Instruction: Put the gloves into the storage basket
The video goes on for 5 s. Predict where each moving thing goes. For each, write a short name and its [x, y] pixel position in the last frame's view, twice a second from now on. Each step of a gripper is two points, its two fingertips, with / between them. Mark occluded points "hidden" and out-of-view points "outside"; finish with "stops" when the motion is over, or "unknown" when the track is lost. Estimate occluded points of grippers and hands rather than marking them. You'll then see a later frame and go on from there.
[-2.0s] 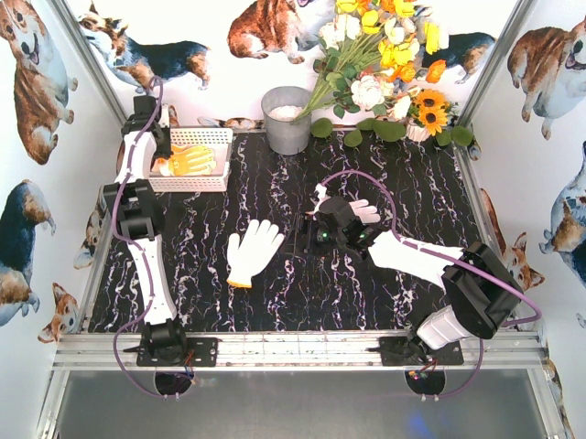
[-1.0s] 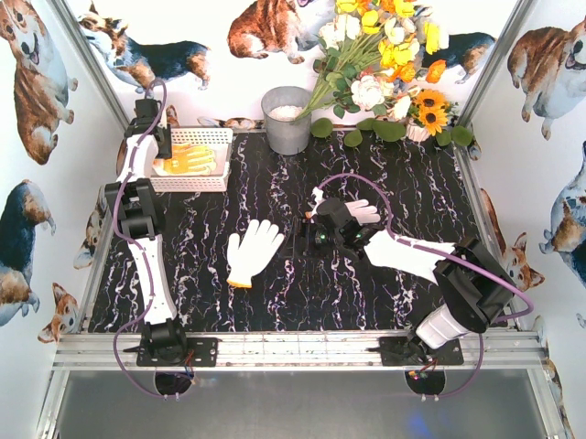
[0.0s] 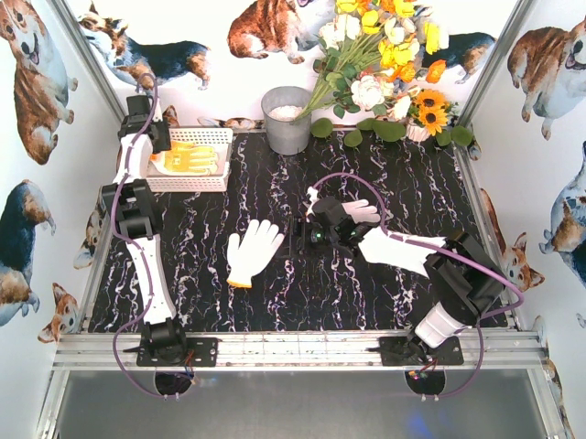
white glove with orange cuff: [252, 252] [252, 252] [252, 252] [252, 252] [252, 252] [252, 252] [252, 252] [252, 252] [252, 252] [257, 254] [285, 279]
robot's left gripper: [156, 148]/[166, 147] [156, 147]/[159, 147] [172, 143]/[172, 143] [173, 141]/[173, 141] [158, 139]/[175, 137] [137, 112]/[160, 108] [169, 178]/[189, 169] [211, 248]/[226, 243] [230, 267]/[241, 263] [245, 267]/[245, 267] [273, 295]/[273, 295]
robot's right gripper: [277, 255]/[293, 256] [273, 260]/[289, 260] [271, 256]/[287, 257] [270, 256]/[287, 256] [271, 256]/[287, 256] [273, 250]/[290, 250] [295, 256]/[312, 257] [303, 267]/[317, 270] [306, 259]/[321, 262] [312, 251]/[329, 250] [312, 239]/[329, 233]

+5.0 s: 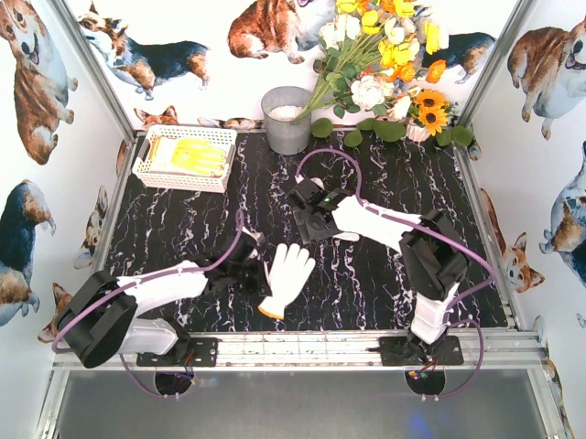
blue-palmed white glove: [345, 217] [345, 217] [345, 218] [330, 218] [329, 223] [327, 225] [318, 247] [305, 267] [296, 278] stops
robot's left gripper: [272, 294]/[272, 294] [261, 290]/[277, 288] [261, 268]/[280, 268] [290, 227]/[307, 232] [319, 222]/[334, 232] [329, 227]/[329, 227] [320, 251]/[320, 251] [304, 273]/[304, 273] [291, 280]/[291, 280] stops
robot's right gripper: [312, 239]/[329, 233] [311, 227]/[324, 222] [322, 227]/[322, 227] [326, 203]/[326, 203] [321, 206]/[321, 206] [327, 206]/[333, 208] [334, 215]/[361, 211] [319, 256]/[336, 237] [311, 275]/[318, 245] [306, 281]/[305, 248] [302, 276]/[299, 241]

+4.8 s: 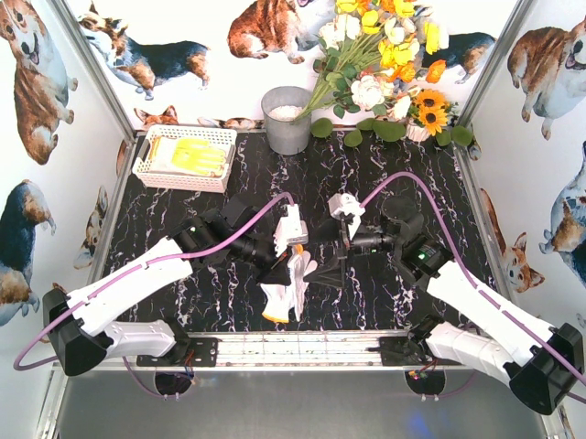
blue-palmed white glove: [295, 280] [295, 283] [292, 287] [297, 280] [292, 281] [291, 280] [290, 258] [289, 241] [289, 243] [290, 248] [291, 259]
robot's left gripper: [291, 283]/[291, 283] [290, 285]/[290, 285] [289, 286]/[289, 286] [290, 283]/[290, 283] [288, 281]/[288, 281] [286, 279]/[286, 279] [280, 267]/[280, 267] [278, 243]/[278, 243] [288, 224]/[288, 224] [290, 217]/[290, 217] [256, 237]/[263, 238]
robot's right gripper: [303, 278]/[300, 243] [302, 279]/[296, 243] [299, 285]/[292, 253] [288, 269]/[286, 244] [288, 267]/[288, 244] [283, 263]/[285, 249] [291, 247]/[291, 247] [296, 249]/[297, 249] [314, 239]/[315, 239] [312, 237]/[313, 237] [300, 262]/[300, 262]

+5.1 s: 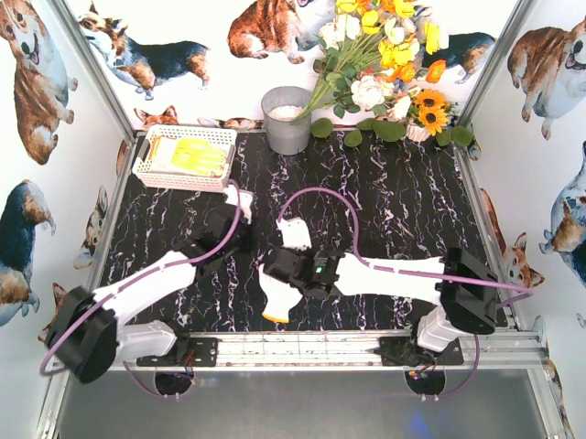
white glove with orange cuff: [287, 283] [287, 283] [287, 283] [287, 283] [287, 283] [287, 283] [289, 283] [292, 285] [299, 288] stops
blue-palmed white glove: [291, 263] [292, 274] [292, 274] [292, 274] [292, 274] [291, 275] [293, 272] [294, 270] [293, 272] [294, 268] [293, 264]
robot's left gripper: [248, 236]/[256, 238] [225, 242]/[242, 243] [234, 248]/[254, 248] [262, 287]/[275, 285] [274, 291]/[280, 289] [282, 303]/[286, 302] [286, 292]/[286, 292] [284, 274]/[284, 274] [277, 293]/[277, 293] [280, 288]/[280, 288] [282, 266]/[282, 266]
robot's right gripper: [298, 270]/[299, 270] [281, 285]/[293, 282] [284, 296]/[314, 296] [315, 294]/[334, 299] [298, 297]/[308, 301] [290, 303]/[297, 306] [301, 299]/[301, 299] [305, 283]/[305, 283] [310, 302]/[316, 304] [299, 298]/[307, 300] [298, 277]/[306, 281]

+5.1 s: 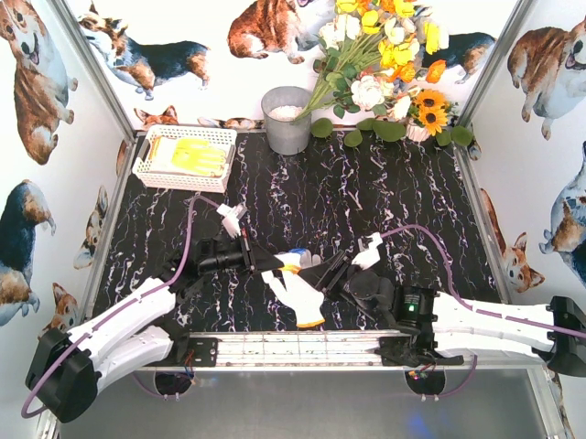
blue-palmed white glove: [292, 262] [287, 264] [285, 265] [283, 265] [284, 262] [286, 247] [289, 240] [294, 244] [296, 251] [297, 261] [298, 270]
robot's left gripper: [284, 263]/[284, 263] [284, 261]/[284, 261] [285, 260]/[285, 260] [285, 259]/[285, 259] [285, 256]/[285, 256] [288, 236]/[288, 236] [288, 215]/[288, 215] [287, 239]/[287, 239] [286, 265]/[286, 265] [287, 281]/[287, 281] [292, 300]/[292, 300]
robot's right gripper: [301, 272]/[308, 277] [302, 267]/[309, 273] [299, 261]/[304, 266] [300, 262]/[300, 262] [303, 260]/[303, 260] [310, 240]/[310, 240] [308, 216]/[308, 216] [307, 236]/[307, 236] [308, 255]/[308, 255] [311, 269]/[311, 269] [316, 286]/[316, 286]

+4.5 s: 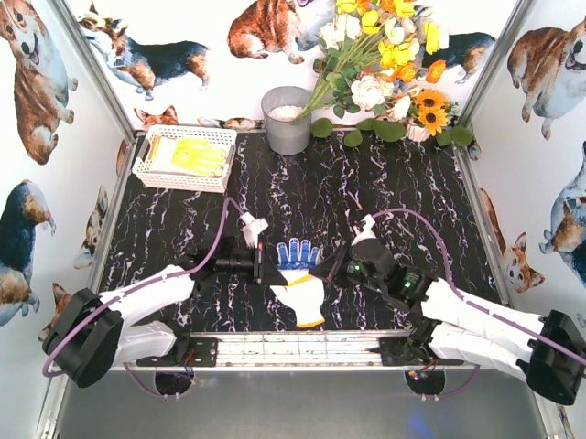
blue-palmed white glove: [297, 262] [298, 270] [299, 278] [301, 281] [302, 283] [303, 285] [303, 285] [303, 285] [303, 285] [302, 285] [297, 276]
robot's left gripper: [288, 283]/[288, 283] [292, 301]/[292, 301] [295, 308]/[295, 308] [299, 314]/[299, 314] [299, 318]/[299, 318] [297, 323]/[298, 323] [290, 318]/[300, 319] [293, 317]/[304, 315] [297, 314]/[307, 311] [298, 309]/[308, 307] [297, 304]/[297, 304]
robot's right gripper: [311, 270]/[311, 270] [316, 286]/[316, 286] [318, 295]/[318, 295] [322, 301]/[322, 301] [323, 306]/[323, 306] [326, 312]/[326, 312] [322, 304]/[330, 308] [322, 305]/[328, 308] [320, 311]/[323, 312] [310, 312]/[312, 313] [304, 310]/[309, 312]

